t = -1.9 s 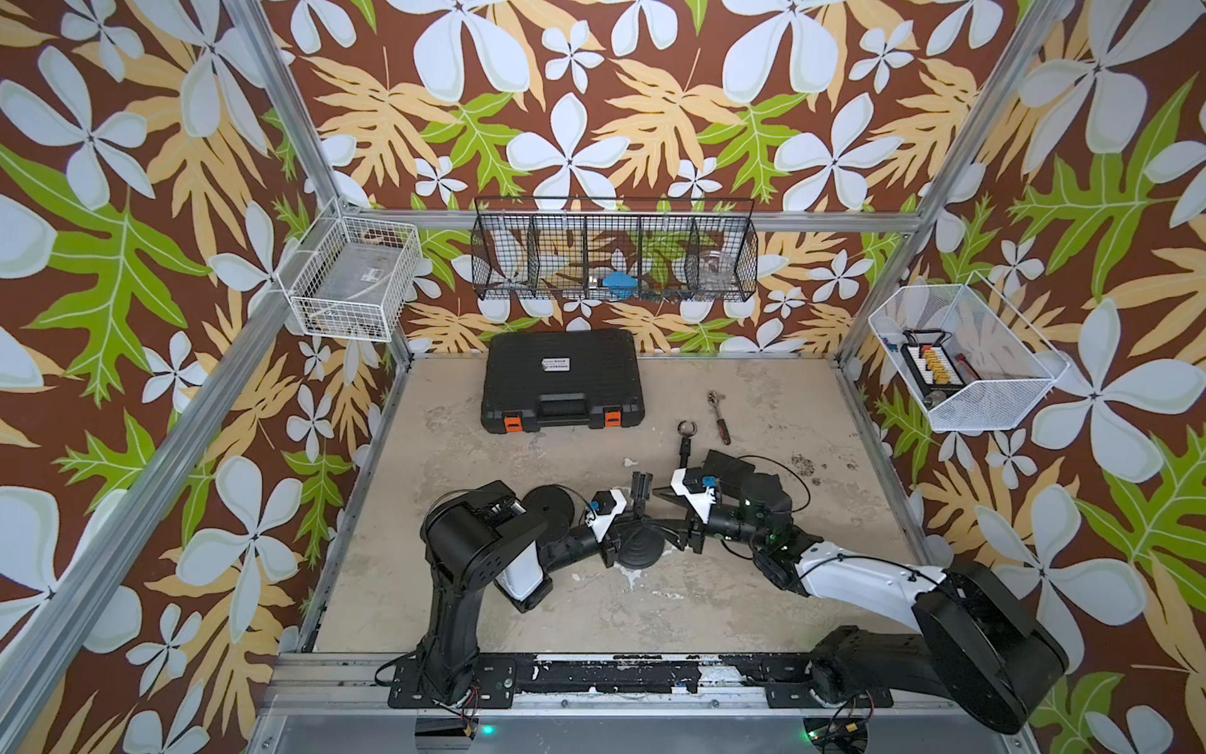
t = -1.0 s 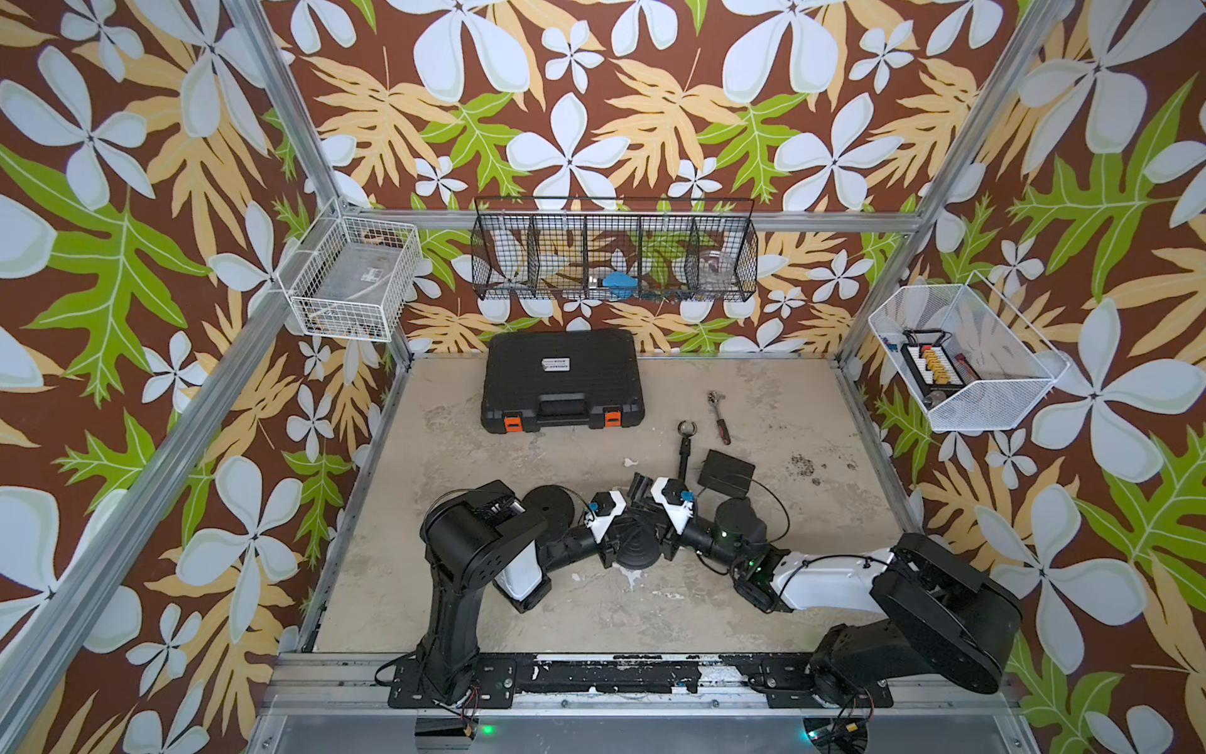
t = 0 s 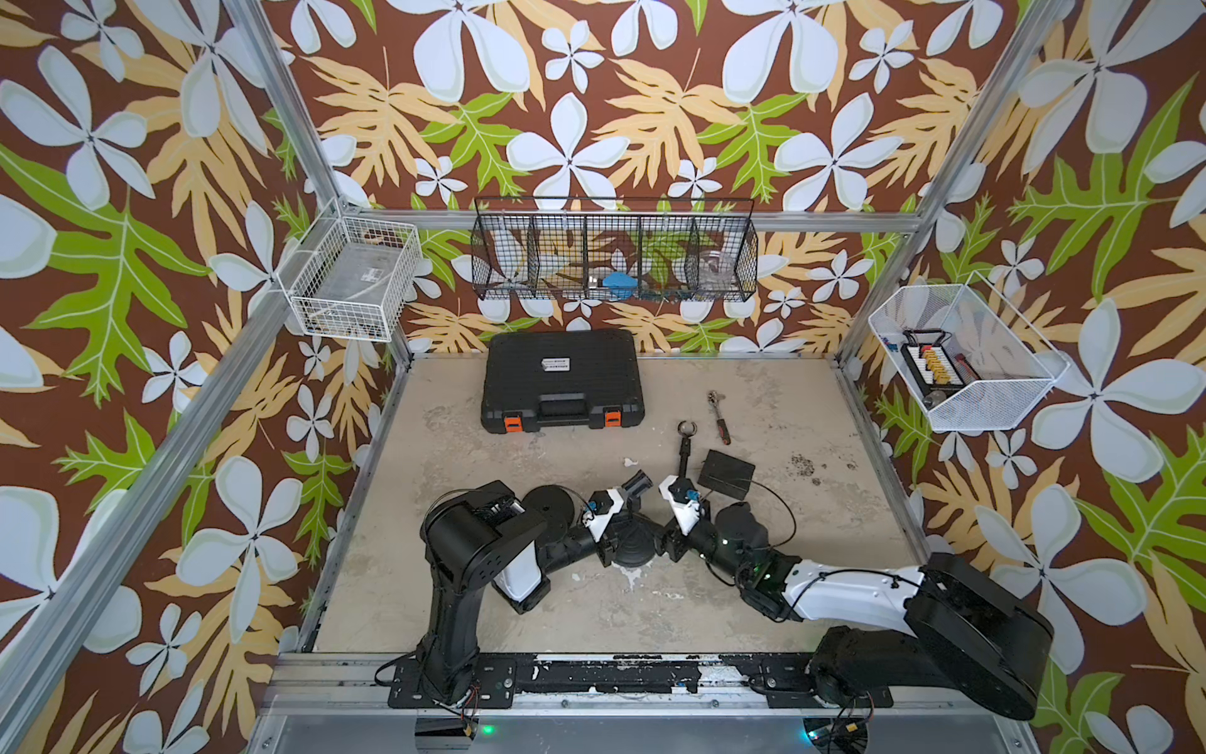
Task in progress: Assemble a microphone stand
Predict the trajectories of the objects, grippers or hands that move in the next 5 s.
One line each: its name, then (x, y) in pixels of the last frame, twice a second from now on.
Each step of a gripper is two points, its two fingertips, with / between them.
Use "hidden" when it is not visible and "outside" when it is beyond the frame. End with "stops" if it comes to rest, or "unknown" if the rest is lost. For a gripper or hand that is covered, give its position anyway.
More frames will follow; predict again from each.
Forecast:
robot's right gripper: (634, 516)/(658, 492) (637, 514)/(641, 487) (630, 509)/(629, 502) (626, 511)/(629, 504) (621, 504)/(629, 500) (627, 531)/(642, 500) (625, 515)/(626, 488) (620, 511)/(618, 499) (616, 511)/(617, 502) (616, 499)/(625, 494) (609, 501)/(627, 488)

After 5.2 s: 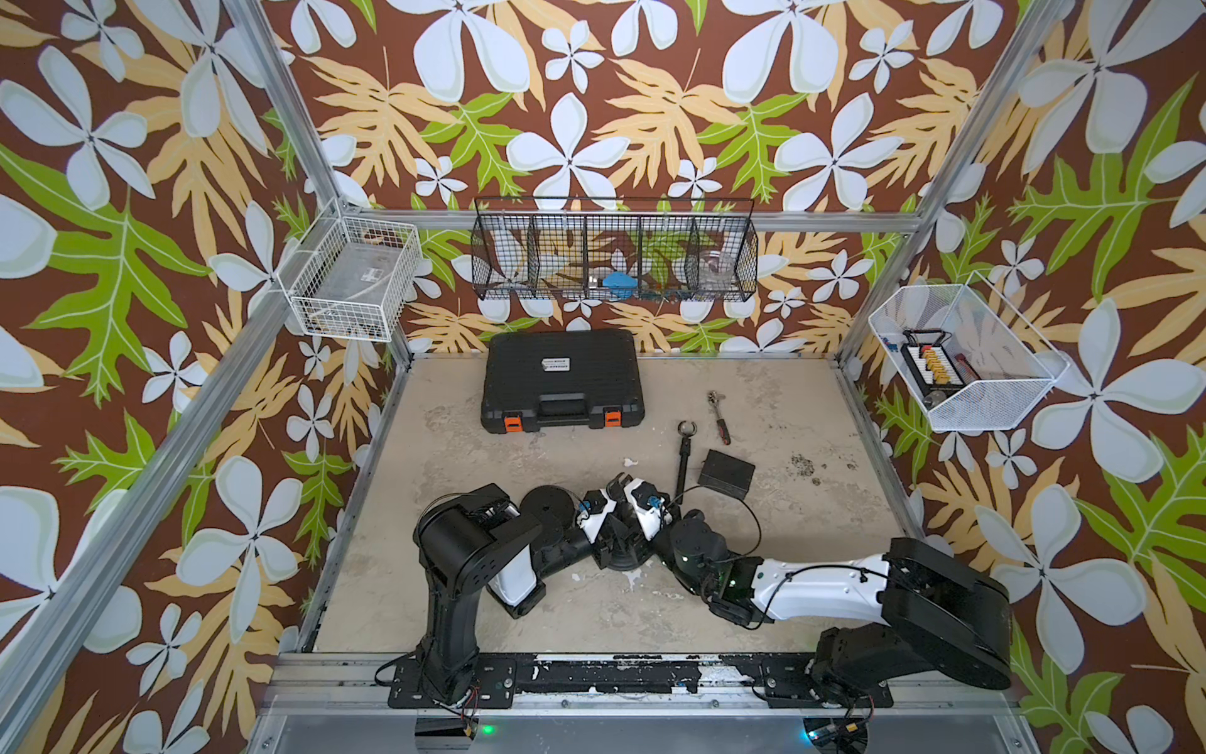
round black stand base: (624, 545) (626, 545) (626, 545) (627, 512) (627, 479) (641, 466) (641, 477) (631, 490) (627, 491) (620, 485) (620, 479)
black pole with microphone clip: (620, 503) (624, 505) (624, 505) (629, 474) (634, 443) (654, 418) (659, 425) (652, 437) (640, 447) (628, 442) (626, 428)
robot's left gripper: (633, 515)/(637, 521) (635, 516)/(639, 522) (635, 516)/(639, 522) (631, 511)/(641, 527) (623, 485)/(635, 500) (587, 476)/(604, 481) (606, 492)/(611, 485) (621, 501)/(623, 491) (621, 497)/(622, 493) (620, 495)/(621, 490) (610, 479)/(611, 472)
robot's right gripper: (607, 511)/(635, 488) (636, 524)/(650, 503) (613, 512)/(623, 491) (617, 499)/(621, 491) (619, 442)/(625, 434) (652, 411)/(659, 404) (652, 422)/(656, 413) (647, 434)/(649, 425) (633, 448)/(637, 438) (625, 445)/(637, 440) (634, 442)/(661, 407)

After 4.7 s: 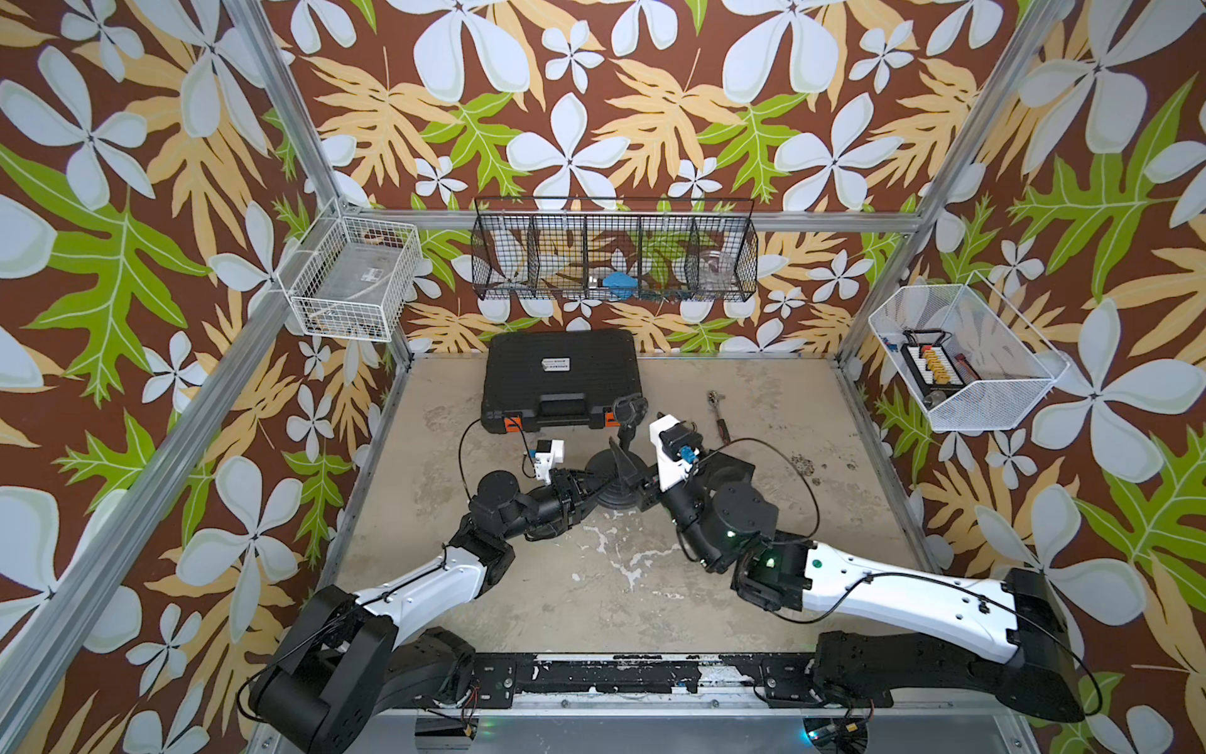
round black stand base: (616, 479) (622, 479) (629, 490) (627, 488) (624, 486) (614, 458) (624, 469) (627, 474) (623, 470) (614, 451) (615, 449)
black pole with microphone clip: (624, 432) (627, 426) (639, 441) (633, 435) (627, 430) (618, 402) (634, 414) (637, 421) (637, 418) (631, 399) (632, 395)
robot's left gripper: (614, 483)/(614, 478) (617, 482)/(618, 475) (624, 492)/(624, 486) (625, 496)/(626, 490) (620, 486)/(620, 480) (608, 462)/(608, 456) (618, 472)/(619, 466) (620, 476)/(621, 470) (619, 474)/(620, 468) (612, 458)/(613, 452) (611, 451)/(612, 445)
robot's right gripper: (612, 438)/(657, 415) (643, 449)/(656, 414) (641, 464)/(640, 424) (633, 451)/(633, 445) (620, 433)/(632, 428) (633, 435)/(659, 399) (645, 451)/(645, 407) (636, 438)/(631, 416) (633, 427)/(634, 418) (630, 405)/(645, 399) (638, 431)/(654, 393)

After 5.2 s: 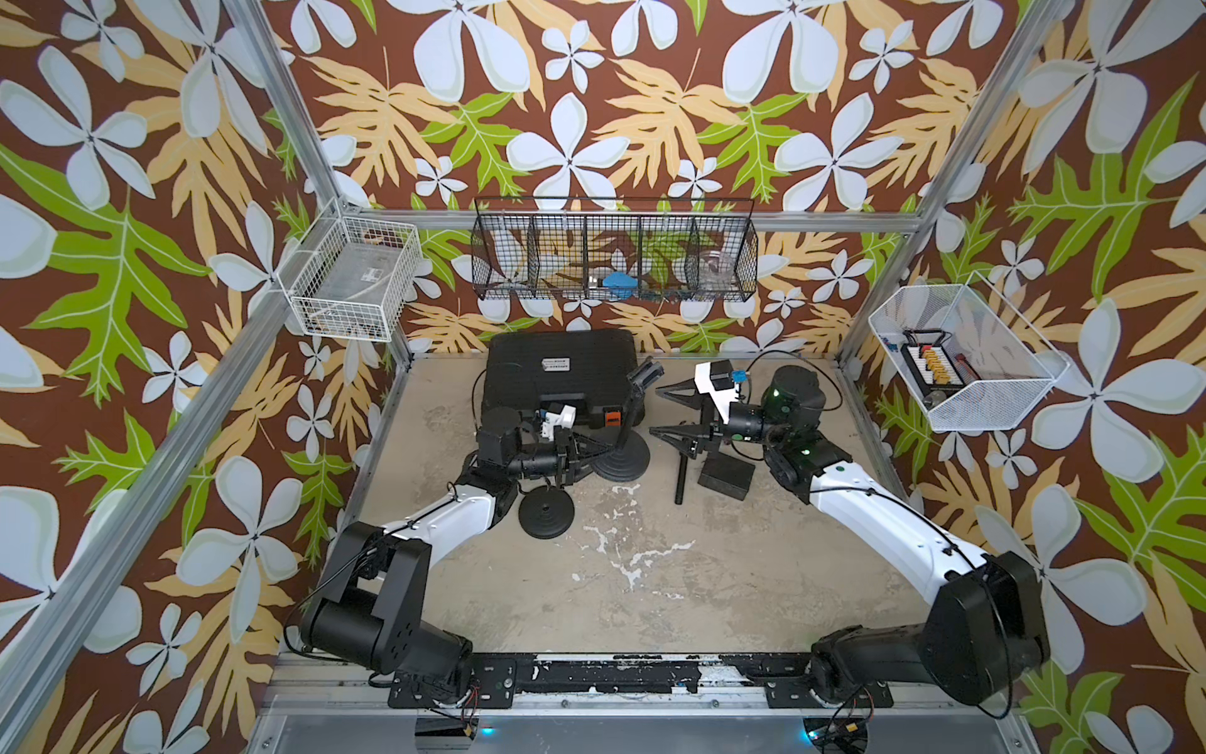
robot's right gripper: (651, 428)/(657, 392) (647, 427)/(638, 396) (643, 424)/(641, 419) (627, 401)/(636, 396) (639, 400)/(675, 373) (644, 425)/(643, 390) (639, 421)/(634, 400) (634, 411)/(639, 403) (636, 403)/(669, 391) (643, 476)/(682, 450) (654, 493)/(693, 472)

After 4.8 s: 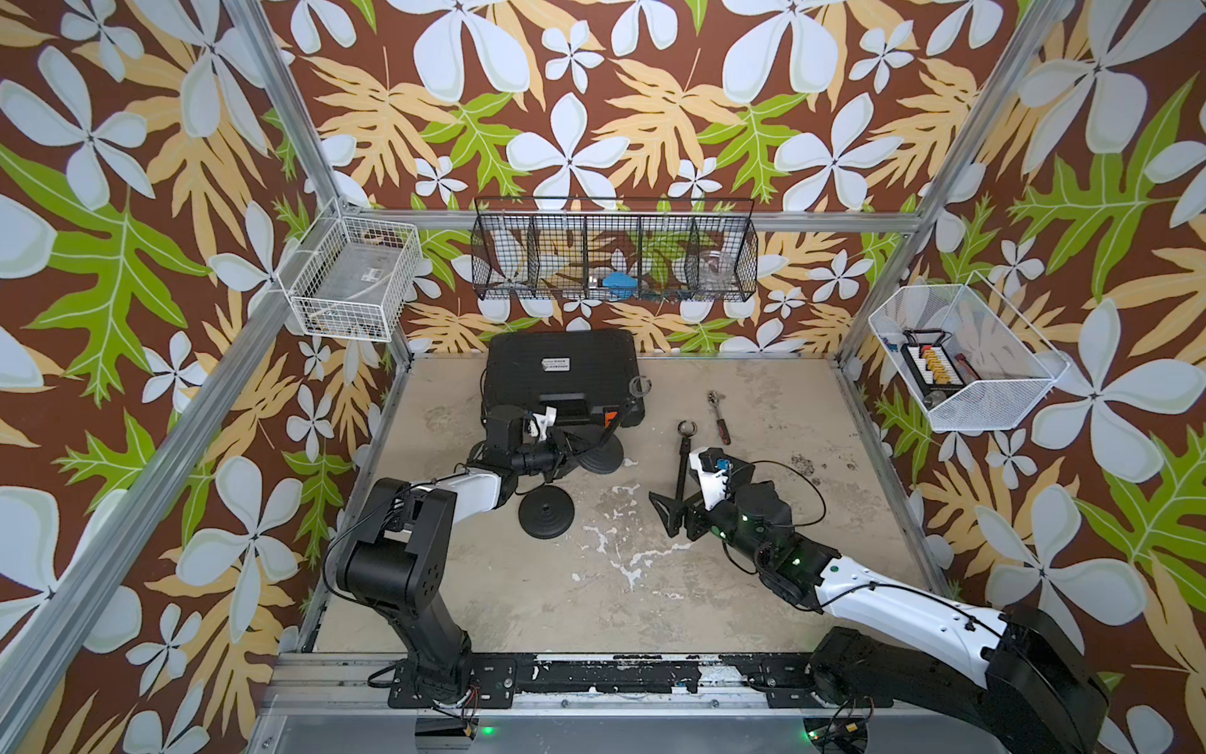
black pole with microphone clip: (627, 405) (626, 407) (628, 417) (625, 423) (615, 421) (605, 419) stops
round black stand base: (546, 511) (546, 511) (546, 511) (546, 511) (546, 511) (546, 511) (546, 511) (546, 511) (552, 513) (566, 519) (580, 525)
robot's left gripper: (593, 450)/(596, 445) (589, 443)/(593, 439) (595, 467)/(599, 461) (602, 459)/(605, 454) (591, 459)/(600, 449) (559, 457)/(573, 448) (511, 488)/(536, 479) (514, 498)/(541, 492) (518, 507)/(545, 504) (522, 510)/(548, 508) (552, 516)/(577, 517)

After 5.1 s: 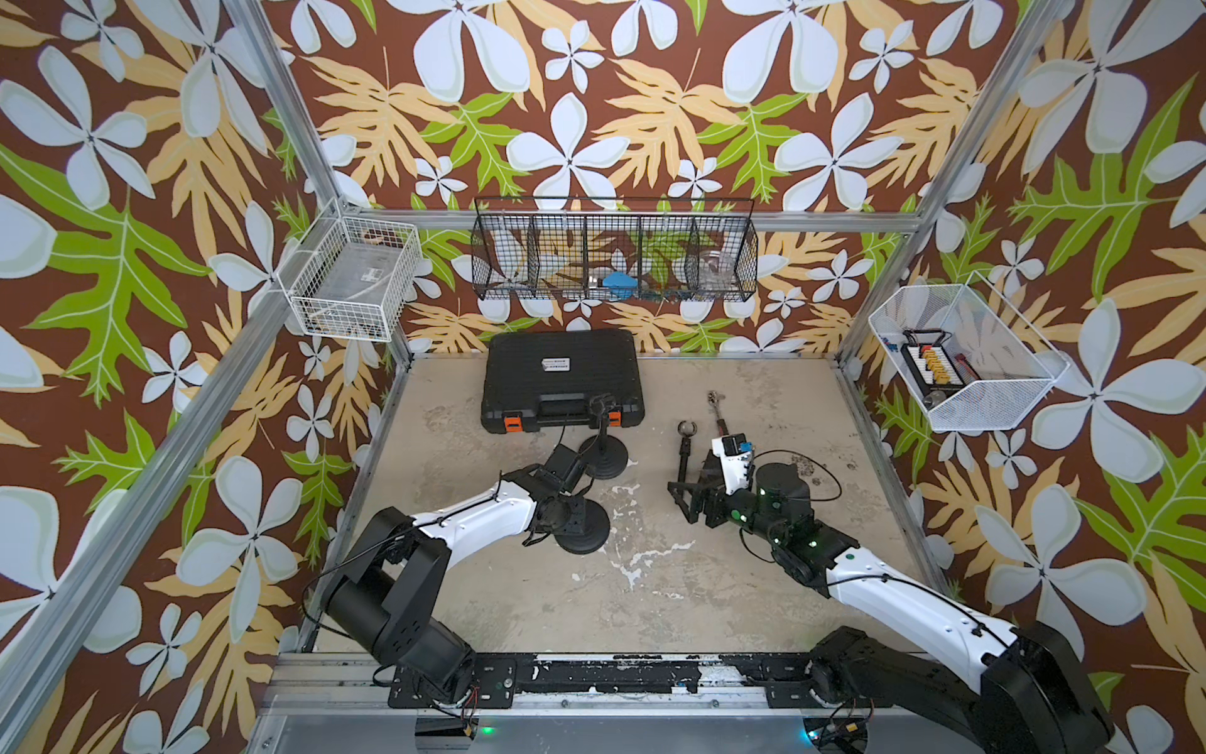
black pole with microphone clip: (682, 460) (682, 460) (682, 460) (682, 460) (687, 459) (683, 453) (673, 445) (667, 438) (660, 433) (634, 418) (603, 403)
robot's left gripper: (556, 521)/(581, 522) (570, 504)/(596, 503) (563, 518)/(589, 517) (562, 525)/(588, 523) (564, 521)/(590, 519) (578, 482)/(602, 487) (614, 449)/(633, 473) (639, 452)/(651, 477) (655, 460)/(661, 484) (660, 464)/(662, 470) (614, 429)/(618, 434)
robot's right gripper: (669, 485)/(701, 474) (661, 442)/(689, 438) (669, 446)/(693, 444) (673, 443)/(693, 443) (680, 440)/(685, 440) (690, 438)/(699, 437) (664, 437)/(668, 430) (662, 435)/(664, 426) (657, 433)/(659, 423) (654, 434)/(658, 414) (637, 431)/(649, 401)

